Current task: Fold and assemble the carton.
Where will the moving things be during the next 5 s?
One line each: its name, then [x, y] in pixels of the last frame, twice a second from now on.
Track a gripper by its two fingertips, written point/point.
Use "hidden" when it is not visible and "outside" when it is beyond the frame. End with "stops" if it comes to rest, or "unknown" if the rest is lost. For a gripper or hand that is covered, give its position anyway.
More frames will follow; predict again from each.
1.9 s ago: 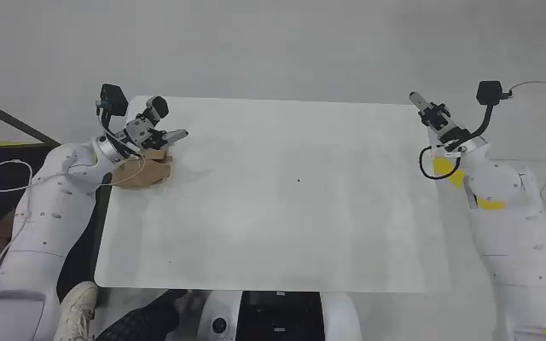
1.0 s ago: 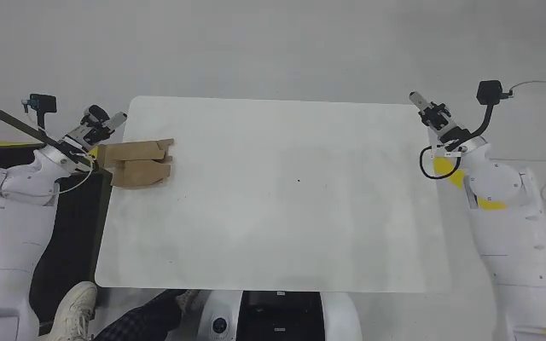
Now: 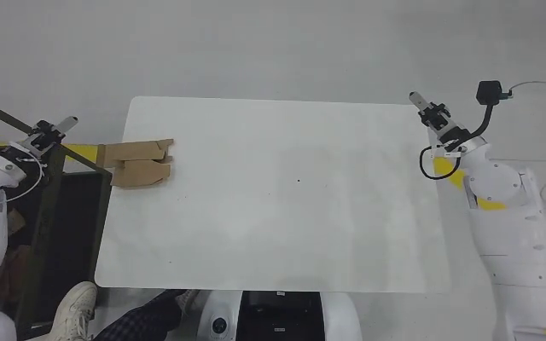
brown cardboard carton: [138, 162] [138, 162] [138, 162] [138, 162] [140, 154] [146, 138] [178, 120] [232, 118] [264, 142] [280, 164] [281, 172]
robot's left gripper: [54, 127]/[76, 119] [47, 156]/[74, 142] [73, 170]/[97, 153] [90, 163]/[104, 153] [101, 154]/[102, 153] [101, 131]/[101, 131] [130, 103]/[130, 103] [195, 98]/[195, 98] [231, 108]/[231, 108] [256, 125]/[255, 125] [259, 129]/[259, 129]

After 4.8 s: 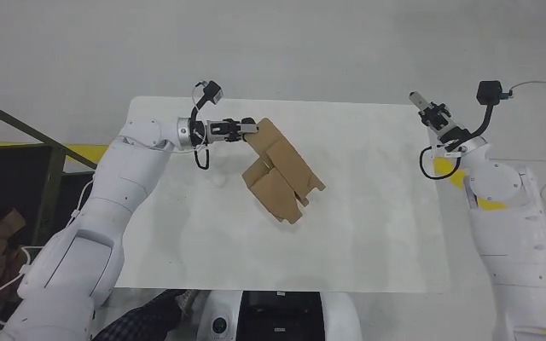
brown cardboard carton: [281, 171] [282, 172] [282, 172] [282, 172] [284, 170] [280, 174] [280, 174] [286, 167] [293, 160] [299, 137] [298, 129]
robot's right gripper: [411, 94]/[429, 107] [408, 96]/[425, 108] [370, 117]/[366, 125] [349, 155]/[335, 147] [338, 170]/[328, 165] [321, 187]/[314, 184] [321, 183]/[312, 183] [308, 183]/[308, 183] [318, 175]/[318, 175] [326, 147]/[326, 148] [322, 146]/[322, 146]

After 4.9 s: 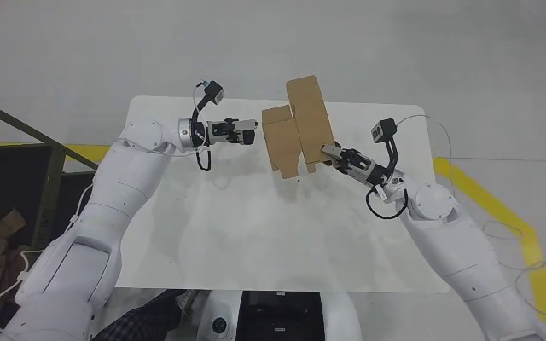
brown cardboard carton: [298, 129] [298, 130] [306, 114] [298, 118] [291, 119] [282, 132] [285, 153] [287, 168] [287, 171] [296, 144] [298, 139]
robot's left gripper: [254, 134]/[255, 124] [256, 134]/[258, 124] [261, 142]/[263, 130] [269, 140]/[271, 129] [271, 133]/[271, 132] [257, 137]/[257, 137] [260, 156]/[260, 155] [262, 168]/[262, 168] [260, 171]/[259, 165] [244, 148]/[235, 127] [257, 147]/[247, 126]
robot's right gripper: [322, 146]/[322, 146] [318, 147]/[318, 147] [320, 134]/[320, 135] [312, 139]/[312, 139] [305, 143]/[305, 146] [328, 131]/[315, 154] [331, 131]/[308, 154] [328, 134]/[308, 153] [312, 152]/[312, 152] [334, 123]/[334, 124] [330, 124]/[329, 124]

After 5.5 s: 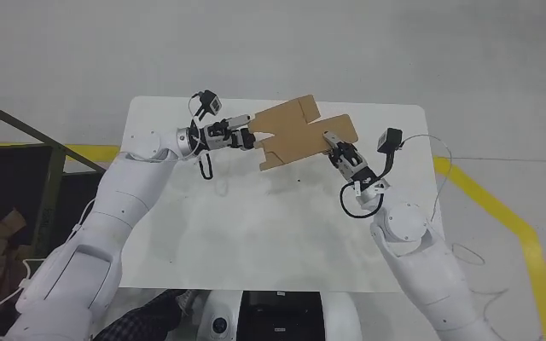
robot's left gripper: [254, 139]/[247, 118] [254, 133]/[243, 108] [253, 124]/[237, 98] [254, 123]/[237, 97] [254, 125]/[237, 99] [260, 130]/[249, 110] [259, 132]/[255, 116] [262, 132]/[261, 119] [264, 131]/[264, 125] stops
robot's right gripper: [325, 132]/[325, 132] [324, 137]/[324, 137] [321, 141]/[321, 141] [323, 141]/[323, 142] [322, 142]/[322, 142] [321, 142]/[321, 143] [320, 142]/[320, 143] [321, 141]/[321, 141] [323, 139]/[323, 139] [325, 137]/[325, 137] [326, 134]/[325, 139]

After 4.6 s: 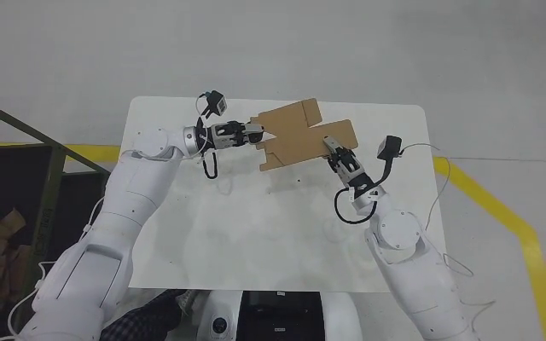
brown cardboard carton: [301, 135] [300, 132] [292, 136] [284, 140] [288, 156] [290, 160] [292, 160] [294, 165] [294, 167] stops
robot's left gripper: [264, 130]/[263, 128] [262, 127]/[262, 127] [259, 128]/[259, 127] [256, 130]/[256, 129] [258, 144]/[258, 144] [261, 148]/[261, 148] [262, 147]/[262, 146] [265, 150]/[265, 150] [267, 154]/[267, 154] stops
robot's right gripper: [325, 136]/[325, 137] [330, 131]/[326, 142] [344, 129]/[335, 153] [354, 125]/[333, 146] [359, 123]/[328, 144] [363, 120]/[326, 142] [360, 132]/[319, 150] [359, 138]/[318, 154] [355, 138]/[317, 154] [348, 141]/[308, 157] [342, 141]/[306, 156]

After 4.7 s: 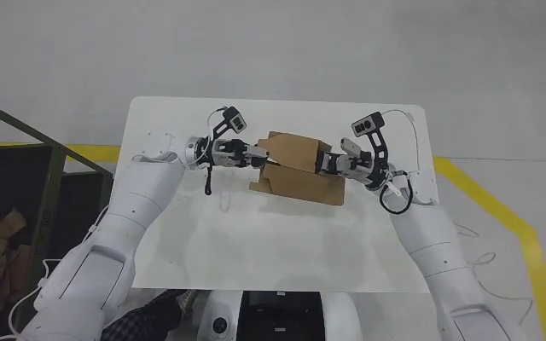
brown cardboard carton: [297, 169] [299, 169] [302, 170] [303, 167] [308, 161] [314, 156] [314, 158] [315, 157] [322, 154] [320, 144] [314, 141]
robot's left gripper: [269, 155]/[269, 154] [271, 156]/[271, 156] [272, 156]/[272, 156] [272, 156]/[269, 150] [261, 154]/[247, 131] [256, 139]/[245, 121] [257, 134]/[247, 120] [257, 134]/[247, 120] [253, 135]/[236, 112] [263, 165]/[247, 130] [276, 172]/[269, 137]
robot's right gripper: [346, 142]/[307, 158] [330, 143]/[306, 154] [313, 153]/[304, 158] [305, 157]/[305, 157] [314, 146]/[314, 146] [314, 147]/[314, 147] [315, 145]/[315, 145] [315, 145]/[315, 145] [322, 141]/[322, 141] [320, 129]/[320, 129] [314, 126]/[313, 127]

